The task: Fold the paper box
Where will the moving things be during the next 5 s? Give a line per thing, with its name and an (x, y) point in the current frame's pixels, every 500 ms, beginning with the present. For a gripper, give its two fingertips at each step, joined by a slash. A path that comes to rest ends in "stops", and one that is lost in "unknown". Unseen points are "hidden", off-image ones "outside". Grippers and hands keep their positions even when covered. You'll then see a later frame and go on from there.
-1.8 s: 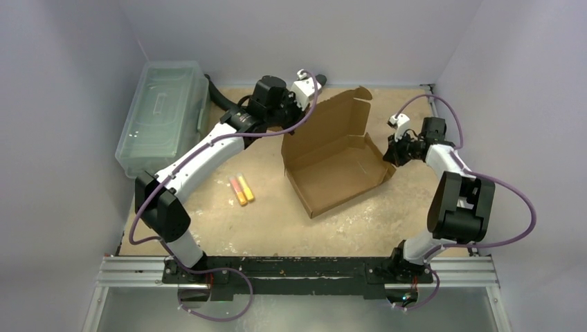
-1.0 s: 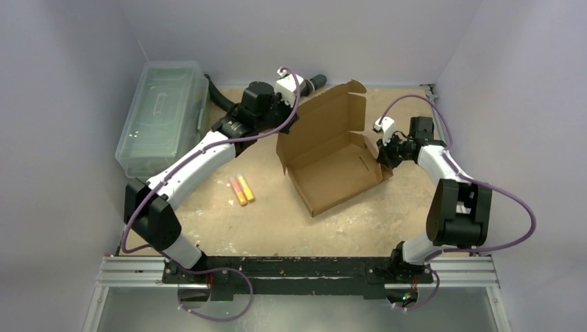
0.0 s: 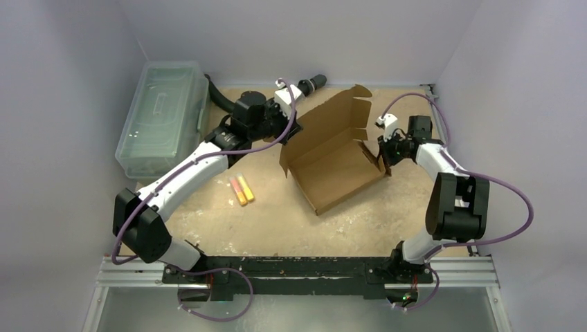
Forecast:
robot's right gripper: (378, 159)/(378, 159) (381, 157)/(381, 157) (381, 153)/(381, 153) (379, 152)/(380, 152) (377, 159)/(377, 159) (373, 160)/(373, 160) (369, 163)/(369, 163) (374, 147)/(387, 136) (381, 148)/(386, 145) (385, 143)/(385, 143) (379, 145)/(380, 145)

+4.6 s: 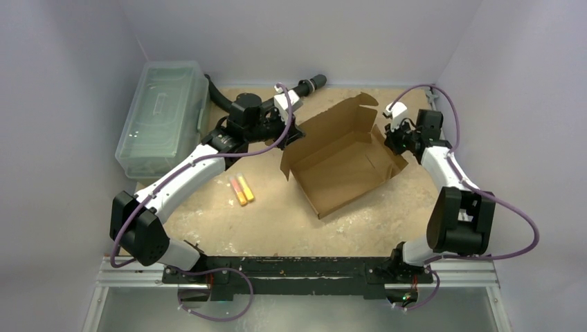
robot's left gripper: (304, 133)/(305, 134) (305, 134)/(306, 135) (304, 133)/(305, 133) (303, 137)/(304, 138) (306, 138)/(307, 139) (310, 137)/(311, 138) (311, 138)/(312, 139) stops
robot's right gripper: (385, 143)/(385, 142) (378, 146)/(378, 146) (374, 151)/(375, 151) (371, 154)/(372, 153) (369, 150)/(369, 150) (361, 154)/(361, 154) (358, 158)/(361, 155) (354, 165)/(357, 160) (354, 173)/(358, 165) (356, 170)/(358, 166) (364, 160)/(364, 160)

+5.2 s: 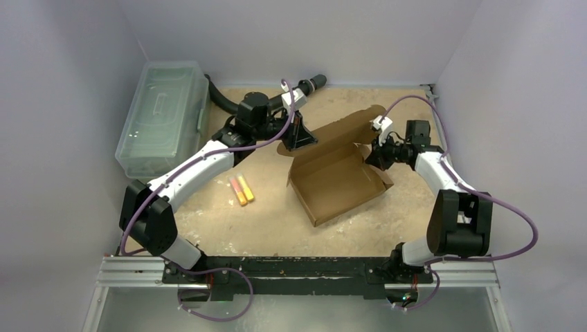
robot's right gripper: (366, 161)/(366, 160) (379, 160)/(387, 155) (375, 173)/(380, 173) (375, 173)/(376, 173) (373, 168)/(380, 165) (369, 167)/(380, 163) (368, 165)/(378, 160) (366, 162)/(376, 157) (373, 163)/(386, 157) (371, 174)/(381, 172) (378, 167)/(394, 157)

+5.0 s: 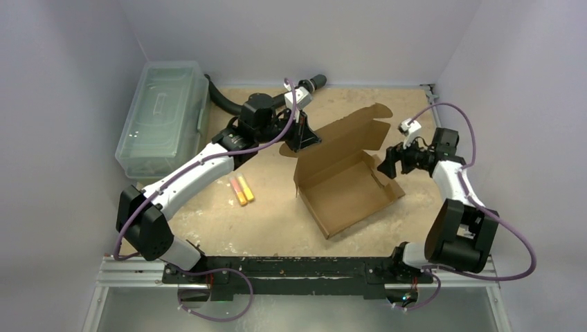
robot's right gripper: (377, 167)/(394, 157) (373, 177)/(389, 165) (372, 178)/(386, 165) (377, 175)/(383, 170) (386, 162)/(386, 162) (387, 160)/(387, 160) (385, 164)/(385, 164) (381, 162)/(382, 162) (380, 165)/(380, 165) (374, 167)/(374, 166) (362, 168)/(362, 168)

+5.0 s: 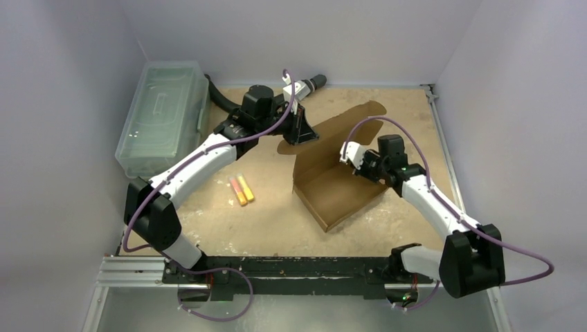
brown cardboard box: (338, 164) (336, 166) (334, 168) (334, 169) (334, 169) (335, 168) (337, 165) (339, 162) (341, 158) (334, 154) (327, 155)
robot's left gripper: (318, 135)/(319, 136) (319, 138)/(320, 139) (316, 144)/(316, 144) (315, 144)/(316, 144) (315, 144)/(316, 144) (315, 140)/(316, 140) (316, 137)/(316, 138) (317, 134)/(318, 135) (311, 116)/(323, 129) (250, 118)/(271, 126) (236, 190)/(256, 184)
robot's right gripper: (361, 168)/(361, 168) (357, 173)/(358, 172) (354, 185)/(357, 179) (348, 185)/(353, 168) (363, 176)/(377, 156) (370, 169)/(370, 169) (366, 174)/(374, 165) (369, 170)/(375, 165) (362, 172)/(376, 159) (360, 176)/(374, 161) (369, 176)/(383, 160)

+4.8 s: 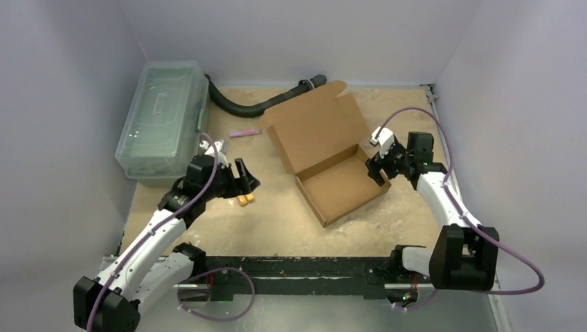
yellow marker: (246, 188) (246, 188) (246, 188) (253, 185) (260, 182) (274, 182) (299, 187) (325, 192) (337, 194) stops
robot's left gripper: (239, 184)/(258, 181) (238, 187)/(257, 181) (243, 182)/(253, 178) (240, 186)/(250, 183) (250, 183)/(254, 182) (276, 185)/(280, 186) (313, 187)/(316, 190) (336, 181)/(340, 185) (305, 170)/(328, 184) (244, 185)/(270, 185) (233, 189)/(247, 185)
robot's right gripper: (368, 174)/(383, 157) (369, 178)/(383, 162) (368, 180)/(382, 164) (368, 182)/(382, 166) (369, 183)/(383, 167) (369, 184)/(382, 167) (370, 185)/(383, 169) stops

